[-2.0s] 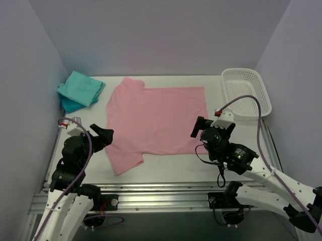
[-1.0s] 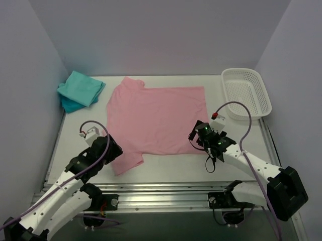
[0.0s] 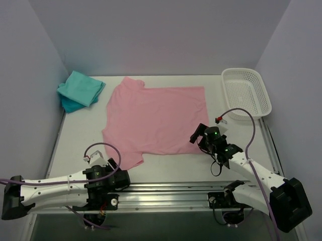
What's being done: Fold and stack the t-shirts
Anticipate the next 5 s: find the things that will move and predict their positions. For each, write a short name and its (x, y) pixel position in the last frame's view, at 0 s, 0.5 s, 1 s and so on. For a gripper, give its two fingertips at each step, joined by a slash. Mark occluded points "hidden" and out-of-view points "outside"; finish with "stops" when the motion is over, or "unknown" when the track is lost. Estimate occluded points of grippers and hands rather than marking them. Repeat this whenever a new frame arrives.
robot's left gripper: (109, 181)/(120, 172) (112, 180)/(123, 170) (117, 174)/(126, 165) (120, 170)/(122, 169) (121, 169)/(121, 169) (123, 161)/(123, 161) (127, 159)/(127, 159) (127, 159)/(127, 159) (126, 159)/(126, 159) (126, 158)/(126, 158) (123, 159)/(123, 159)
robot's right gripper: (191, 137)/(207, 144) (187, 133)/(203, 139) (186, 133)/(202, 139) (186, 133)/(202, 139) (187, 132)/(203, 138) (194, 143)/(209, 153) (200, 151)/(214, 162) (200, 147)/(213, 159) (201, 144)/(212, 154) (204, 149)/(205, 151) (207, 152)/(208, 152)

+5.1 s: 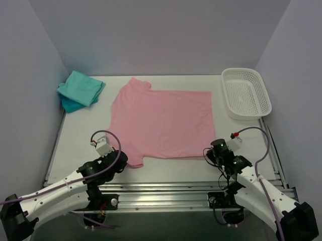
pink t-shirt: (159, 125) (162, 123) (164, 119) (164, 116) (165, 112) (165, 109) (166, 107) stops
robot's left gripper: (122, 158)/(122, 158) (119, 146)/(119, 146) (126, 131)/(126, 131) (131, 119)/(131, 119) (128, 111)/(128, 111) (128, 104)/(128, 104) (131, 97)/(131, 97) (129, 100)/(129, 100) (119, 99)/(132, 95) (116, 100)/(130, 94) (123, 109)/(137, 105)
robot's right gripper: (208, 152)/(209, 152) (208, 147)/(209, 147) (205, 133)/(206, 134) (204, 129)/(204, 130) (207, 124)/(208, 124) (208, 121)/(209, 122) (211, 117)/(212, 117) (208, 115)/(209, 116) (204, 101)/(216, 113) (203, 84)/(216, 96) (200, 106)/(202, 107)

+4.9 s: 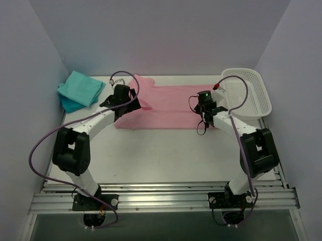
robot's left gripper: (123, 109)/(137, 105) (119, 84)/(133, 79) (125, 84)/(136, 80) (122, 86)/(132, 81) (129, 86)/(131, 85) (128, 89)/(128, 89) (130, 93)/(130, 93) (124, 99)/(124, 99) (120, 99)/(120, 99) stops
robot's right gripper: (199, 107)/(202, 109) (196, 86)/(209, 96) (191, 85)/(205, 93) (191, 87)/(205, 96) (195, 81)/(208, 90) (196, 90)/(210, 98) (193, 87)/(207, 94) (197, 81)/(211, 88) (195, 80)/(208, 87) (194, 76)/(205, 84) (197, 79)/(201, 82)

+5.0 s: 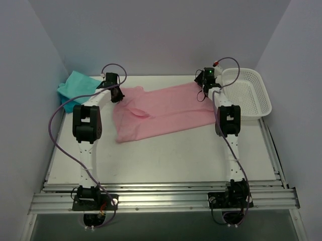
pink t-shirt: (164, 110) (164, 110) (164, 109) (164, 111) (164, 113) (163, 119) (163, 121) (162, 124) (161, 126) stops
robot's left gripper: (121, 100)/(121, 100) (121, 100)/(121, 100) (120, 94)/(120, 94) (120, 98)/(120, 98) (121, 102)/(121, 102) (116, 108)/(116, 108) (115, 108)/(115, 108) (116, 116)/(116, 116) (115, 127)/(118, 126) (105, 111)/(120, 106) (116, 118)/(129, 113)
robot's right gripper: (197, 79)/(201, 82) (199, 82)/(200, 82) (199, 82)/(200, 83) (202, 88)/(202, 88) (204, 91)/(204, 91) (211, 101)/(211, 101) (213, 102)/(214, 102) (214, 109)/(216, 111) (217, 106)/(226, 114) (205, 99)/(216, 106) (198, 101)/(210, 106)

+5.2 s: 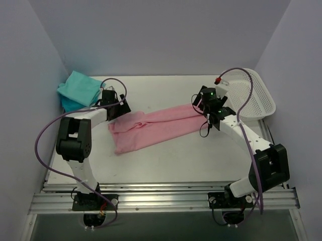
robot's left gripper: (117, 116)/(130, 110) (117, 117)/(129, 111) (122, 115)/(125, 114) (123, 114)/(123, 114) (127, 108)/(127, 108) (128, 130)/(128, 130) (124, 143)/(137, 141) (122, 142)/(136, 137) (135, 145)/(135, 145) (136, 146)/(136, 146) (141, 130)/(141, 130)
robot's right gripper: (199, 100)/(211, 105) (203, 101)/(215, 107) (205, 101)/(217, 108) (207, 103)/(219, 109) (209, 105)/(221, 112) (210, 114)/(223, 120) (210, 119)/(223, 125) (206, 120)/(210, 122) (191, 110)/(192, 111) (192, 107)/(193, 107) (194, 115)/(195, 116)

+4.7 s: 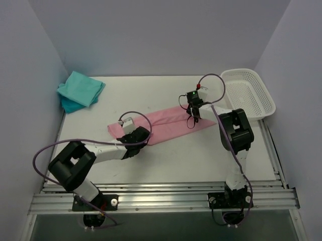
pink t-shirt: (163, 126) (163, 124) (161, 129) (154, 129) stops
robot's left gripper: (139, 142)/(139, 142) (141, 124)/(141, 124) (145, 106)/(145, 106) (142, 98)/(151, 96) (136, 87)/(148, 85) (120, 91)/(134, 88) (135, 159)/(148, 160) (127, 168)/(139, 165) (131, 166)/(141, 163) (136, 164)/(145, 161) (139, 167)/(146, 165)
robot's right gripper: (193, 111)/(194, 111) (193, 124)/(194, 124) (167, 150)/(168, 150) (152, 153)/(153, 153) (164, 154)/(165, 154) (151, 142)/(169, 142) (172, 150)/(189, 151) (162, 160)/(177, 161) (158, 158)/(171, 161) (162, 167)/(167, 168) (163, 167)/(165, 168)

